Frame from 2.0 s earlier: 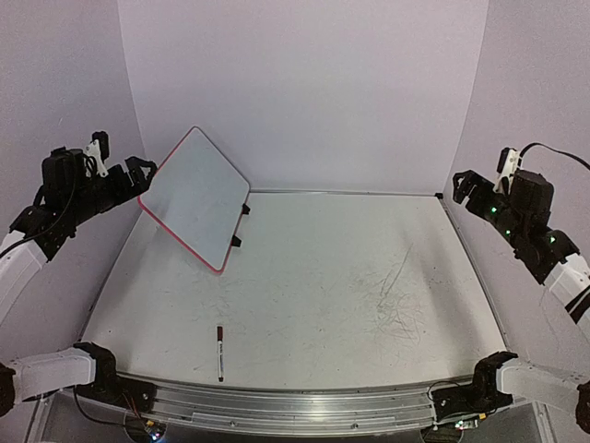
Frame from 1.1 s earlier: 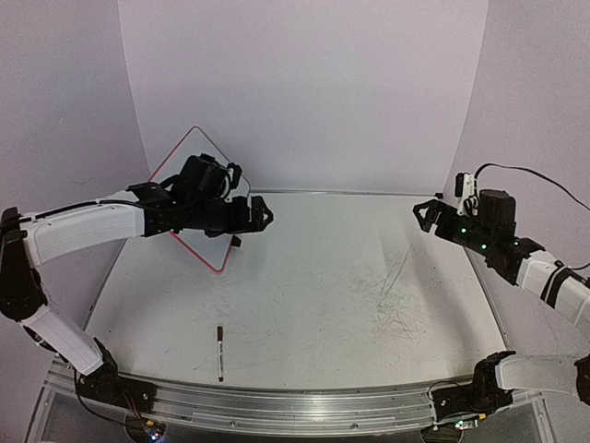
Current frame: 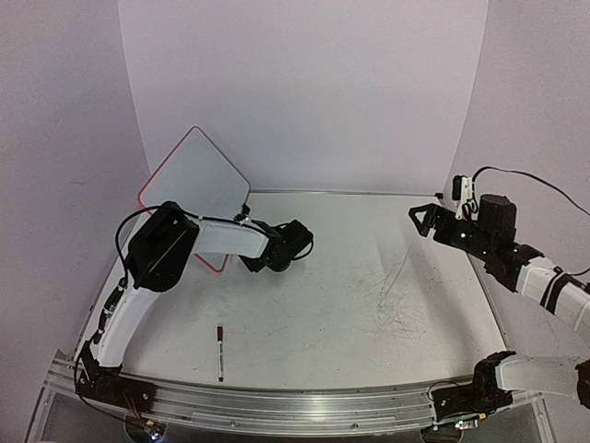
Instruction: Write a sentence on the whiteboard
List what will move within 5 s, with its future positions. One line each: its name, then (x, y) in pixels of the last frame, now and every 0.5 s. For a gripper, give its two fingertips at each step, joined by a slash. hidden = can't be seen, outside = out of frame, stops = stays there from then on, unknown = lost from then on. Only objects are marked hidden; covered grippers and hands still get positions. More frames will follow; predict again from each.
red-framed whiteboard: (197, 198) (197, 198) (197, 198) (197, 198) (197, 198) (197, 198) (197, 198) (197, 198) (196, 198) (196, 198) (223, 200)
left gripper: (241, 255)/(247, 240) (232, 251)/(241, 237) (231, 248)/(238, 237) (232, 246)/(236, 240) (232, 248)/(237, 240) (230, 252)/(238, 239) (230, 251)/(238, 237) (230, 248)/(236, 238) (230, 246)/(234, 240) (217, 250)/(222, 246) (226, 259)/(232, 256)
right gripper: (409, 212)/(415, 209) (407, 212)/(413, 209) (406, 216)/(411, 212) (406, 218)/(411, 214) (404, 222)/(409, 218) (397, 228)/(402, 224) (393, 230)/(397, 226) (392, 224)/(396, 221) (391, 223)/(396, 220) (388, 223)/(393, 220) (384, 227)/(389, 223)

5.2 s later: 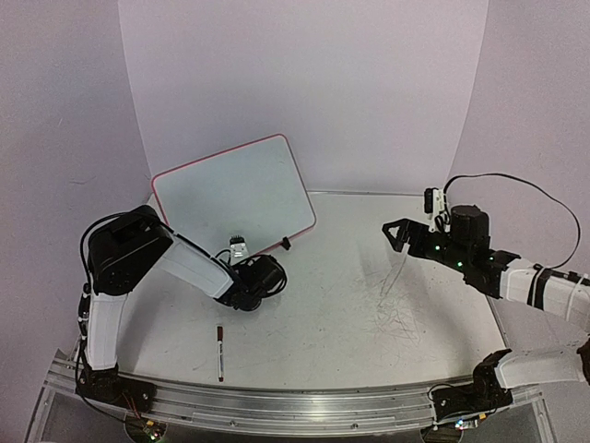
red-framed whiteboard: (233, 200) (282, 219) (322, 238) (340, 243) (352, 247) stops
white marker pen: (220, 355) (220, 355) (220, 355) (220, 355) (220, 355) (220, 355) (220, 355) (220, 355) (219, 355) (219, 352) (229, 327)
left gripper: (230, 262)/(237, 259) (271, 286)/(278, 284) (304, 305)/(312, 304) (319, 312)/(326, 311) (326, 319)/(337, 319) (313, 324)/(329, 325) (275, 322)/(288, 321) (225, 331)/(243, 332) (215, 335)/(229, 336) (222, 331)/(229, 332) (233, 300)/(239, 299)
right gripper: (383, 228)/(387, 224) (380, 237)/(385, 233) (398, 220)/(403, 216) (407, 218)/(412, 214) (405, 221)/(410, 218) (406, 223)/(411, 219) (405, 224)/(409, 221) (382, 233)/(387, 229) (374, 237)/(379, 233) (369, 241)/(374, 236) (347, 252)/(351, 247)

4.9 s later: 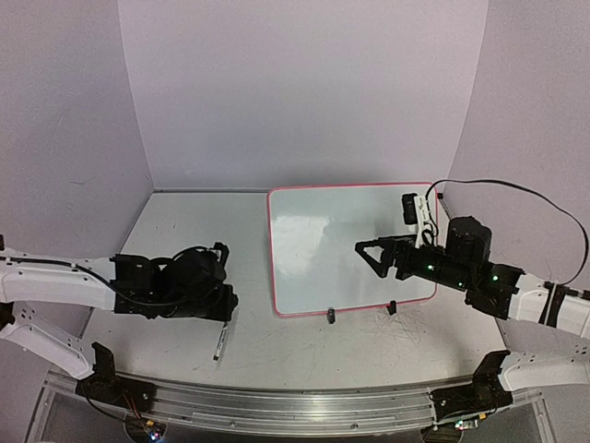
white marker pen: (223, 335) (265, 278) (277, 260) (285, 257) (298, 264) (298, 282) (298, 292) (299, 293) (305, 281) (320, 232) (329, 229)
dark red marker cap: hidden (266, 246) (274, 227) (280, 226) (287, 240) (282, 264) (280, 274) (281, 275) (285, 265) (290, 221) (299, 219)
left gripper: (228, 310)/(234, 309) (271, 237)/(269, 233) (277, 219)/(274, 214) (277, 221)/(273, 217) (279, 237)/(275, 232) (284, 259)/(282, 254) (286, 275)/(287, 269) (286, 277)/(287, 271) (291, 267)/(292, 261) (297, 222)/(297, 217) (307, 221)/(307, 215)
right gripper: (355, 248)/(360, 244) (292, 276)/(296, 271) (272, 265)/(275, 260) (279, 268)/(281, 262) (296, 279)/(299, 273) (296, 294)/(301, 289) (295, 300)/(300, 294) (296, 302)/(301, 295) (314, 307)/(326, 288) (337, 263)/(342, 256) (331, 229)/(335, 223)

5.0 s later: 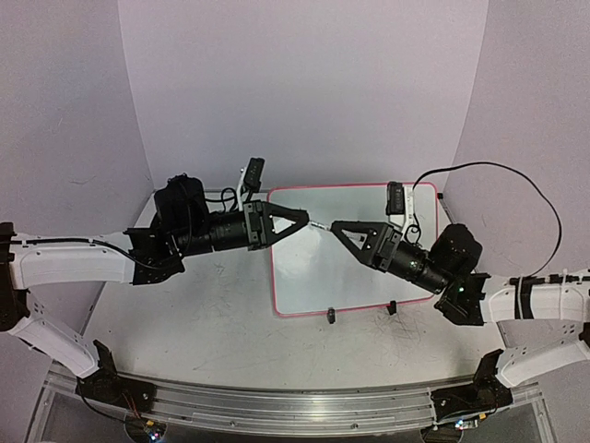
white marker pen: (329, 229) (329, 232) (328, 227) (327, 229) (328, 228) (326, 231) (325, 235) (328, 238) (355, 235) (385, 231) (395, 228)
dark red marker cap: (299, 219) (299, 221) (297, 217) (295, 219) (296, 218) (294, 221) (292, 225) (290, 228) hidden hidden hidden
left gripper: (307, 221)/(307, 215) (307, 222)/(307, 217) (305, 221)/(306, 214) (302, 232)/(305, 221) (297, 233)/(300, 221) (299, 232)/(301, 223) (300, 230)/(300, 223) (299, 232)/(297, 227) (272, 254)/(271, 249) (242, 281)/(243, 275) (242, 321)/(243, 316)
right gripper: (331, 229)/(335, 223) (317, 230)/(322, 222) (318, 225)/(321, 218) (317, 226)/(320, 220) (319, 226)/(321, 219) (317, 228)/(319, 222) (317, 233)/(319, 227) (322, 238)/(324, 231) (350, 235)/(353, 229) (380, 231)/(385, 226) (390, 228)/(395, 223)

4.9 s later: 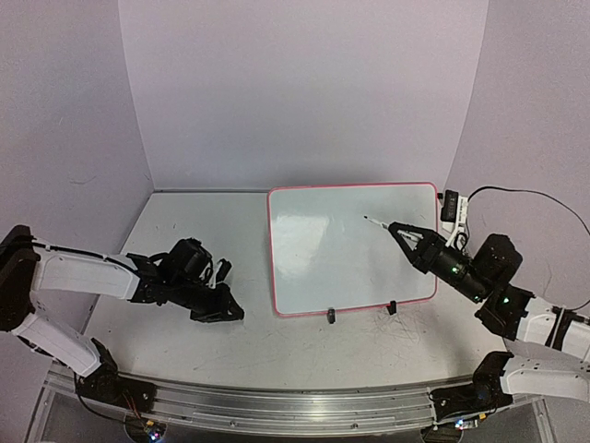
white marker pen: (394, 229) (402, 225) (404, 231) (402, 235) (400, 237) (397, 227) (384, 221) (372, 215) (358, 206) (339, 211) (334, 212)
left gripper: (242, 318)/(243, 313) (240, 333)/(242, 328) (242, 332)/(244, 326) (232, 319)/(241, 315) (235, 272)/(232, 267) (251, 207)/(248, 202) (254, 205)/(251, 200) (257, 203)/(254, 197) (265, 198)/(264, 194) (270, 206)/(269, 201) (274, 208)/(274, 203)
right gripper: (388, 229)/(393, 223) (397, 225)/(402, 220) (399, 231)/(404, 224) (397, 235)/(402, 230) (394, 238)/(399, 232) (390, 226)/(394, 221) (379, 221)/(381, 215) (367, 215)/(369, 209) (352, 206)/(355, 201) (335, 211)/(336, 206) (329, 212)/(332, 207)

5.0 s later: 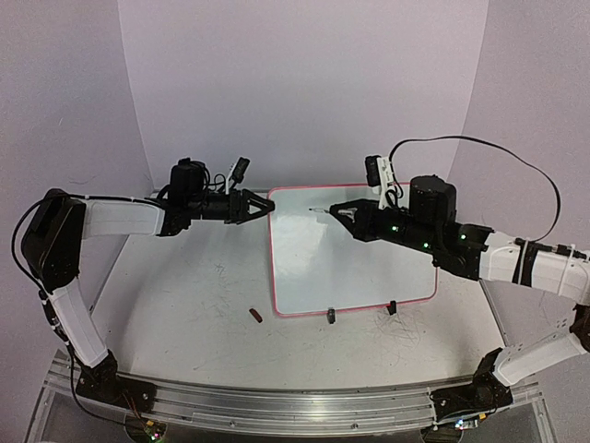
white marker pen: (334, 212) (331, 213) (327, 215) (323, 216) (322, 213) (311, 225) (296, 235) (290, 237) stops
right gripper: (329, 212)/(332, 207) (327, 213)/(329, 207) (323, 215)/(326, 209) (318, 216)/(322, 211) (318, 213)/(321, 208) (307, 225)/(310, 220) (290, 235)/(295, 231) (283, 237)/(288, 233) stops

